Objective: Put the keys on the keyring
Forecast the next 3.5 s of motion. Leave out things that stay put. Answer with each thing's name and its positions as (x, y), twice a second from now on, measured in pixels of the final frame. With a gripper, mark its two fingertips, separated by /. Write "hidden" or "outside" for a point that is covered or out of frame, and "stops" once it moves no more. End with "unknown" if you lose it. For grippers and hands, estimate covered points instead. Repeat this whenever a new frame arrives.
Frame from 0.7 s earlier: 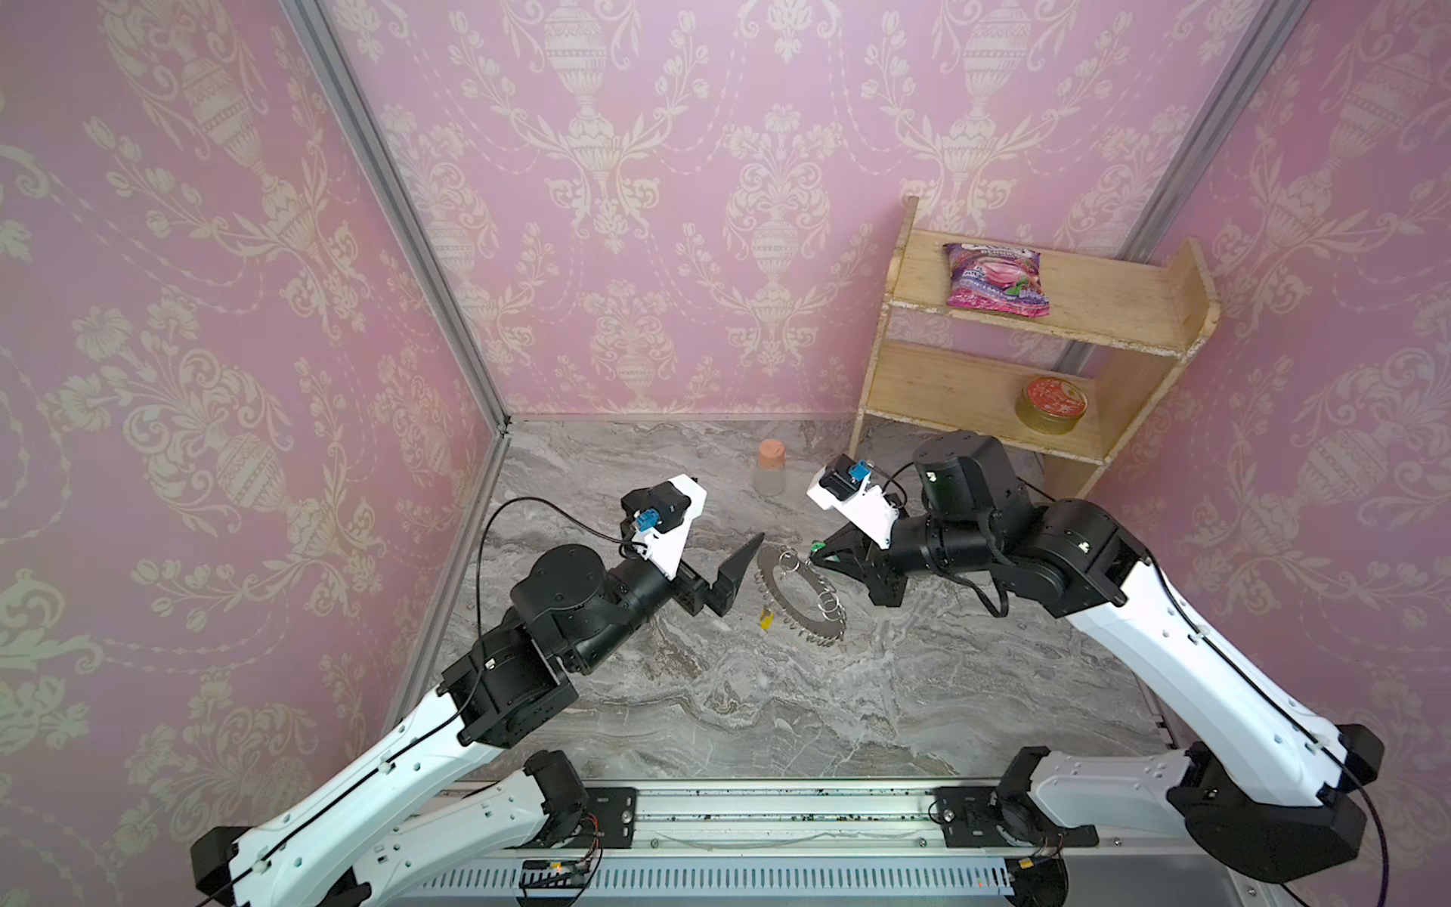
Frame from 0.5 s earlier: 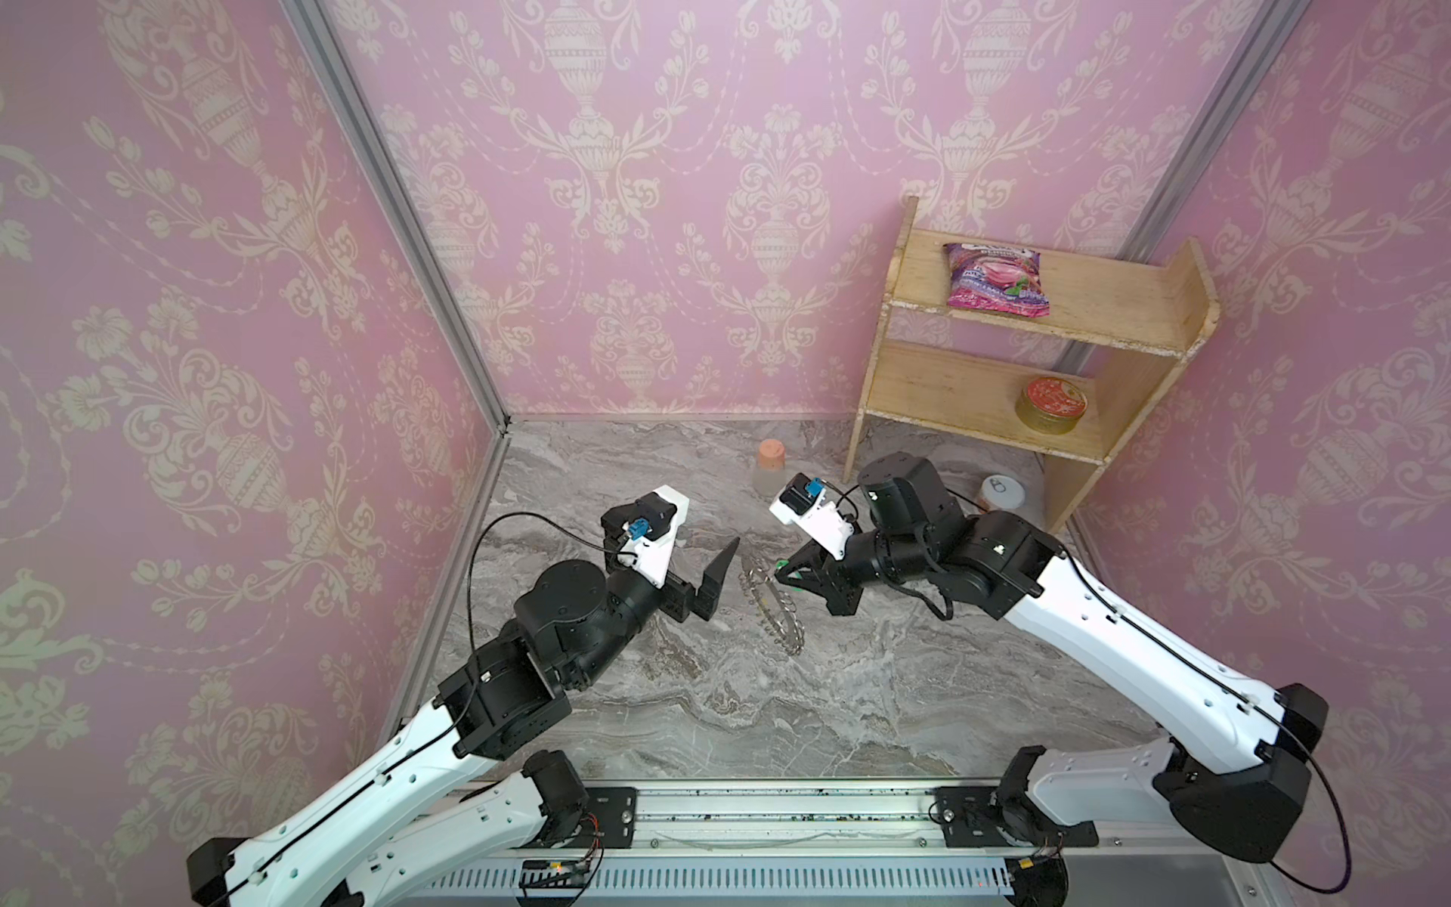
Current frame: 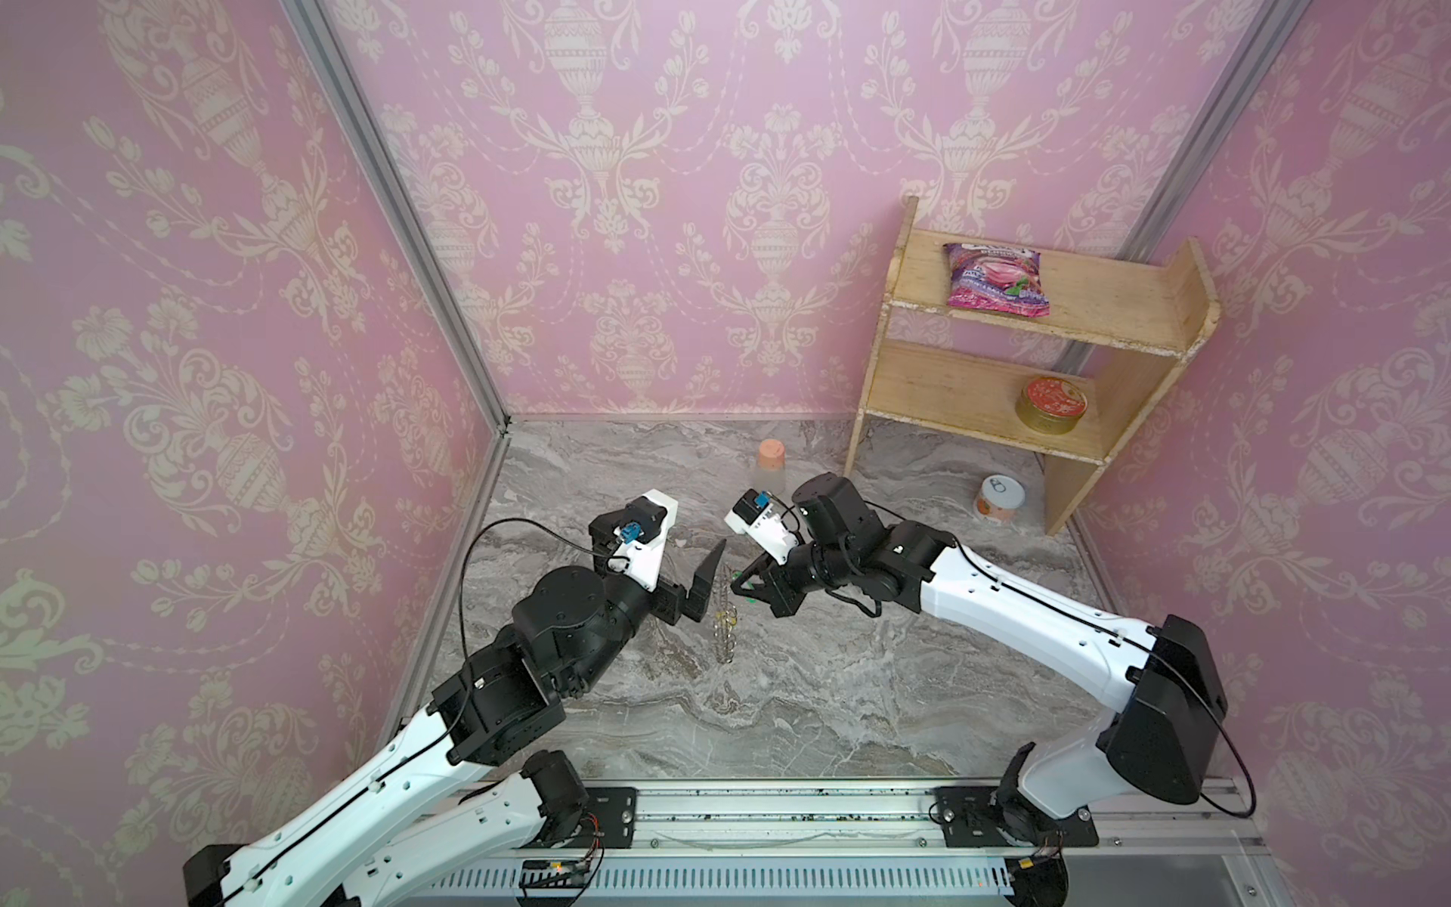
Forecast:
large metal keyring disc: (725, 619) (743, 627) (771, 636) stops
robot's left gripper: (655, 506)/(723, 543) (654, 507)/(722, 544) (659, 514)/(726, 549) (609, 517)/(674, 532) (579, 535)/(637, 539) (561, 547)/(616, 546) (547, 544)/(603, 539) (546, 547)/(602, 540)
robot's right gripper: (734, 587)/(734, 586) (772, 616)/(773, 615) (821, 637)/(826, 634) (860, 585)/(897, 580) (922, 548)/(978, 549) (926, 541)/(983, 539) (912, 550)/(967, 545) (920, 539)/(974, 539)

